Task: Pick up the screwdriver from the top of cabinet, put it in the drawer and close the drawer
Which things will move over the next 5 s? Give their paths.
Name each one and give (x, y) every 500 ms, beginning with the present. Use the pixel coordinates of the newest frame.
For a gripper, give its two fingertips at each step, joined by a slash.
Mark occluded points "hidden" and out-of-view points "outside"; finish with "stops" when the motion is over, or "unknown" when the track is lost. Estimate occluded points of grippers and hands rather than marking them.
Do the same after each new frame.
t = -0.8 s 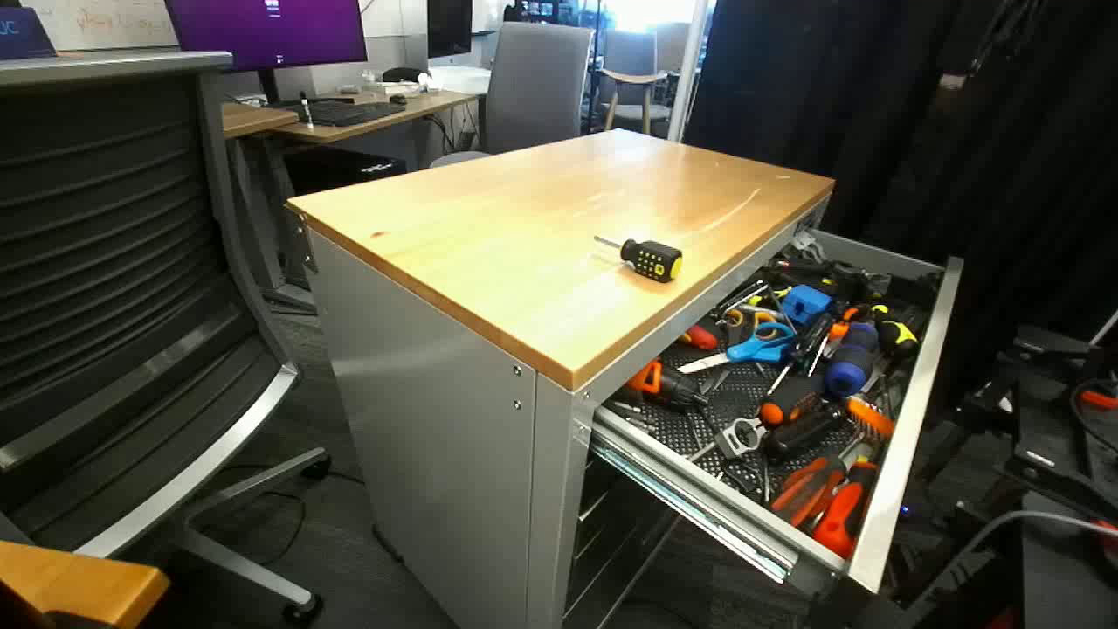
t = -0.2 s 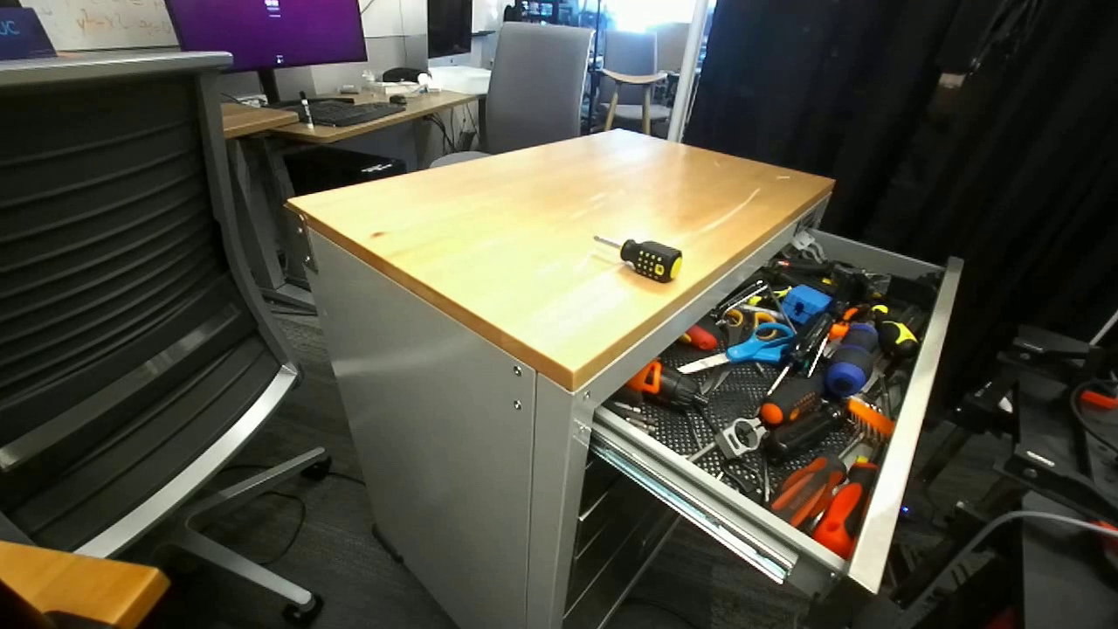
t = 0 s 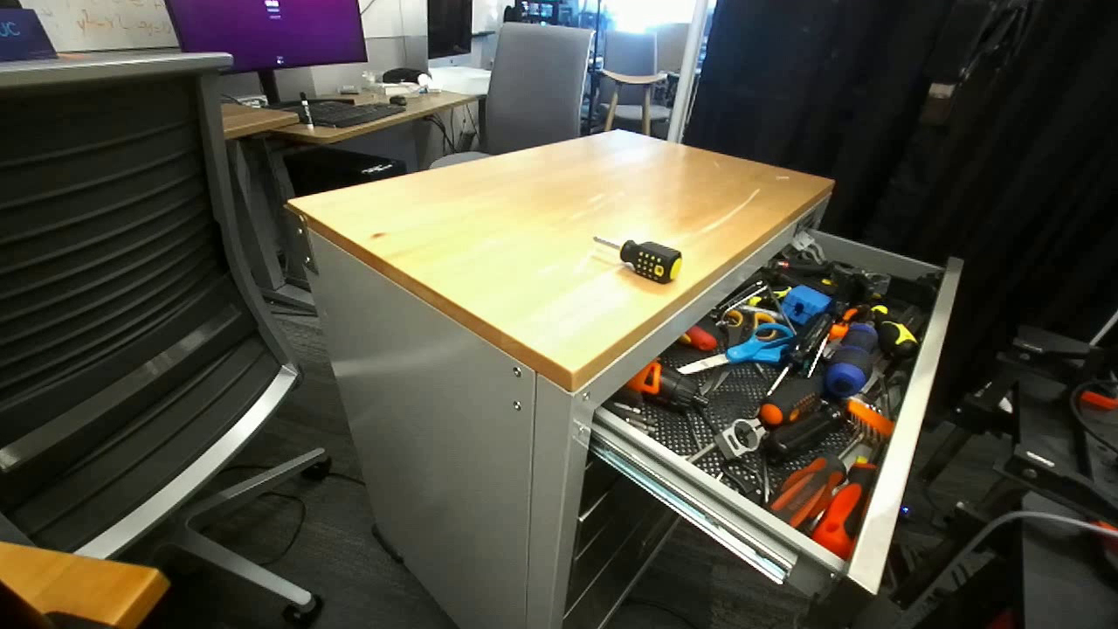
stubby black and yellow screwdriver: (643, 257) (643, 257) (640, 257) (640, 257) (635, 256) (625, 255) (646, 249) (722, 245) (798, 284) (779, 317) (745, 348)
gripper: (965, 106)/(931, 123) (831, 191)/(806, 211) (720, 252)/(692, 276) (687, 257)/(658, 283) (656, 260)/(616, 285) (628, 263)/(593, 278) (646, 254)/(626, 265) (727, 247)/(709, 262) (798, 280)/(782, 296) (813, 282)/(787, 321) (926, 309)/(910, 355)

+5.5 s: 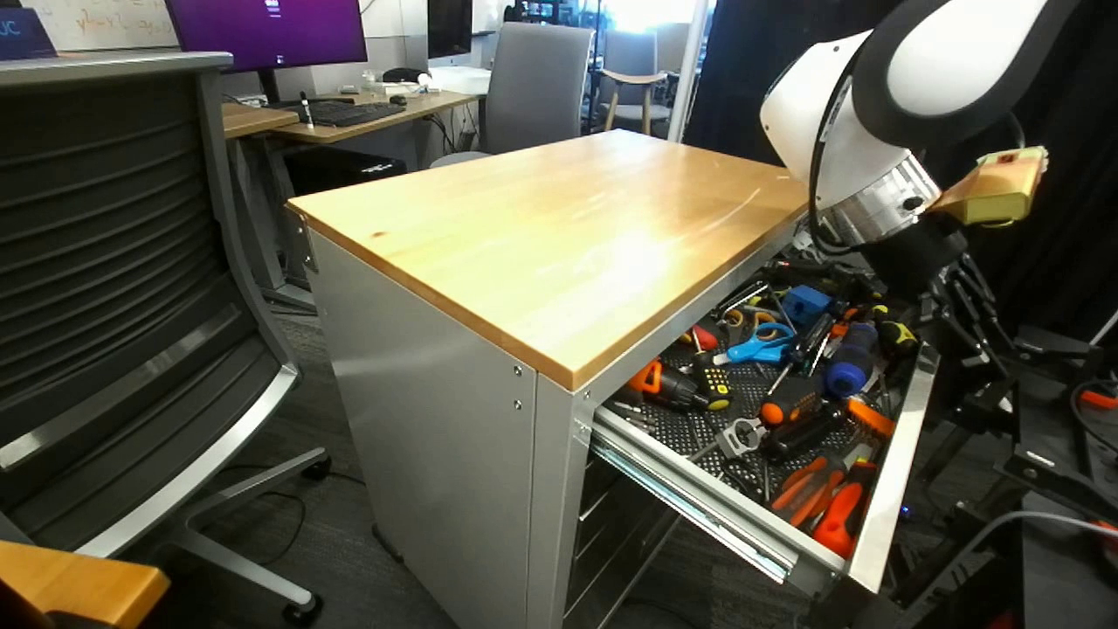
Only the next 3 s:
stubby black and yellow screwdriver: (709, 381) (682, 368) hidden hidden hidden hidden hidden
metal tool drawer: (791, 388) (762, 379) (711, 365) (663, 351) (648, 343) stops
gripper: (1001, 350)/(996, 377) (937, 369)/(937, 370) (847, 346)/(846, 348) (767, 326)/(765, 329) (732, 326)/(730, 329) (755, 301)/(741, 321) (830, 189)/(807, 233)

